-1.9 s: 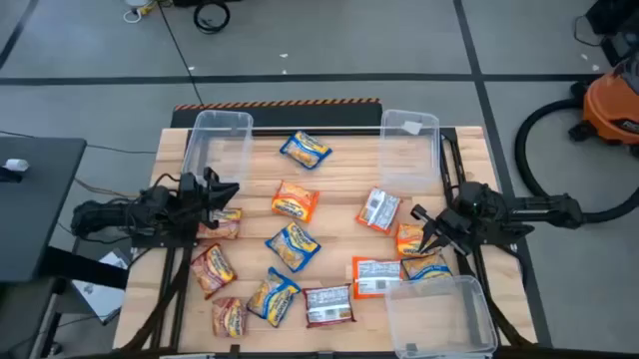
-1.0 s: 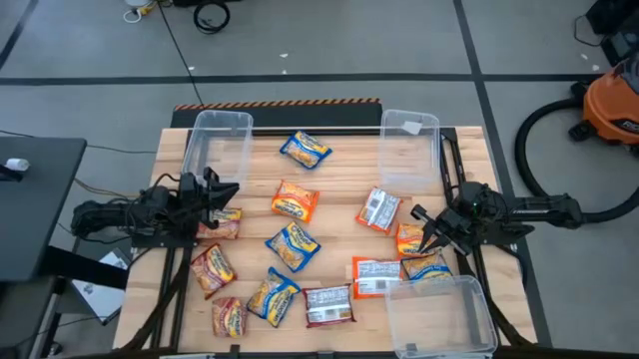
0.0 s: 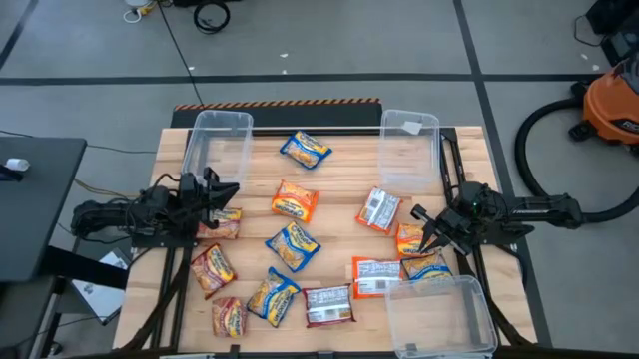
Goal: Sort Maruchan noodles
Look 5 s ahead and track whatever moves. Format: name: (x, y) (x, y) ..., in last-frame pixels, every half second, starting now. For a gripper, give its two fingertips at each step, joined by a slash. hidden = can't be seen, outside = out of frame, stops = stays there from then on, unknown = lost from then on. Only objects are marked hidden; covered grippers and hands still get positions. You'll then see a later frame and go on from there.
robot's left gripper: (239, 185)/(239, 188) (239, 185)/(239, 188) (239, 185)/(239, 188) (239, 182)/(239, 185) (244, 191)/(244, 195) (252, 214)/(252, 214) (267, 255)/(267, 256) (287, 270)/(286, 273) (300, 279)/(297, 290) (301, 264)/(299, 277) (301, 258)/(299, 270)

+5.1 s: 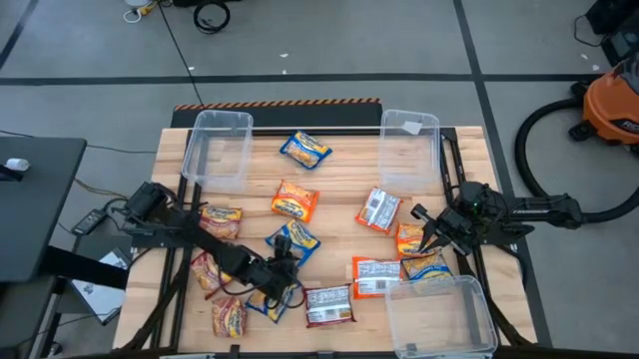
blue noodle packet: (293, 244) (293, 241) (288, 224) (281, 202) (261, 160) (242, 118) (219, 110) (196, 111) (208, 121) (215, 129) (219, 130)
robot's left gripper: (300, 258)/(298, 268) (300, 258)/(300, 258) (295, 230)/(295, 230) (285, 197)/(285, 197) (266, 149)/(266, 149) (239, 106)/(239, 106) (211, 92)/(211, 92) (204, 101)/(204, 101) (212, 108)/(212, 108) (219, 112)/(219, 112) (218, 114)/(218, 113)
robot's right gripper: (421, 253)/(419, 251) (421, 253)/(419, 251) (428, 248)/(426, 246) (436, 242)/(434, 240) (418, 208)/(416, 205) (414, 202)/(412, 200) (406, 201)/(405, 199) stops

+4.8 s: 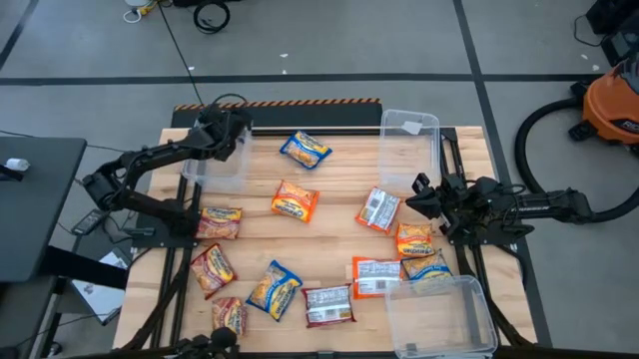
robot's left gripper: (219, 112)/(219, 112) (224, 119)/(224, 119) (221, 117)/(222, 117) (219, 111)/(220, 111) (222, 118)/(225, 117) (222, 120)/(228, 117) (224, 118)/(230, 115) (225, 114)/(232, 111) (227, 111)/(235, 110) (254, 134)/(260, 138) (287, 170)/(290, 177)
robot's right gripper: (406, 201)/(404, 200) (406, 201)/(405, 200) (406, 201)/(405, 200) (406, 201)/(405, 200) (406, 201)/(405, 200) (406, 201)/(405, 200) (406, 201)/(405, 199) (406, 201)/(405, 199) (404, 192)/(403, 190) (374, 186)/(374, 184) (342, 194)/(342, 191)

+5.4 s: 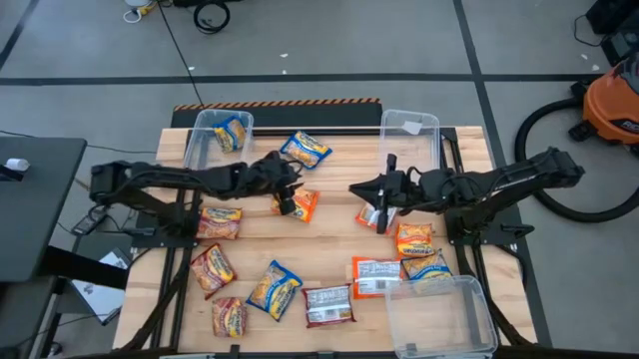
blue noodle packet: (306, 150) (306, 150) (306, 150) (306, 150) (305, 150) (304, 149) (289, 143) (254, 131) (230, 128) (224, 135) (224, 139)
robot's left gripper: (302, 176)/(305, 183) (315, 166)/(317, 173) (311, 167)/(311, 173) (311, 160)/(311, 169) (311, 163)/(310, 165) (310, 159)/(310, 159) (293, 139)/(293, 140) (246, 120)/(246, 120) (222, 115)/(222, 115) (221, 127)/(221, 127) (224, 134)/(225, 134)
robot's right gripper: (349, 189)/(349, 186) (350, 189)/(351, 187) (355, 203)/(355, 201) (357, 211)/(358, 209) stops

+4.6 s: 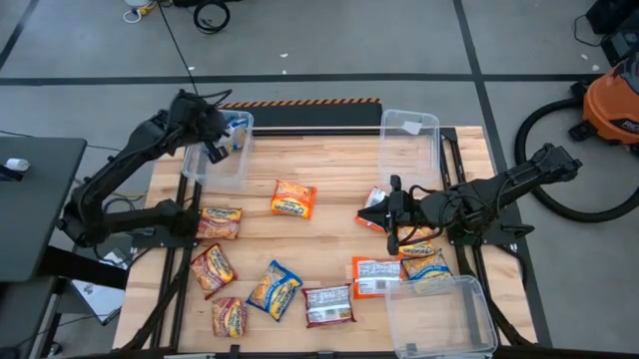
blue noodle packet: (224, 137) (224, 139) (225, 143) (222, 142) (222, 147) stops
robot's left gripper: (224, 127)/(224, 128) (226, 134)/(226, 135) (229, 133)/(229, 134) (219, 126)/(219, 127) (219, 127)/(221, 129) (225, 138)/(227, 139) (229, 156)/(236, 163) (228, 160)/(235, 168) (229, 163)/(237, 172) (227, 165)/(234, 172) (225, 166)/(226, 167)

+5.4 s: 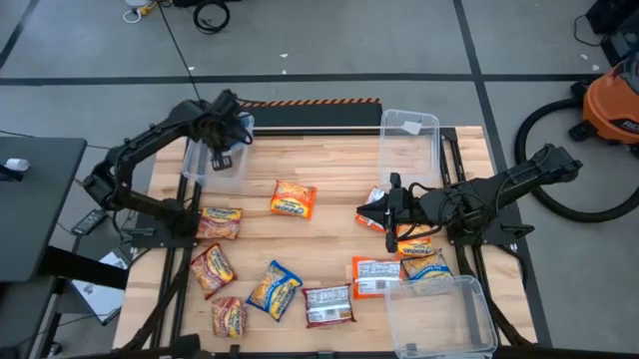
robot's left gripper: (226, 147)/(226, 147) (235, 147)/(235, 147) (233, 133)/(234, 133) (226, 127)/(228, 130) (221, 126)/(226, 133) (222, 126)/(227, 134) (236, 147)/(239, 151) (234, 150)/(234, 150) (233, 153)/(233, 153) (227, 156)/(227, 156) (236, 157)/(236, 157)

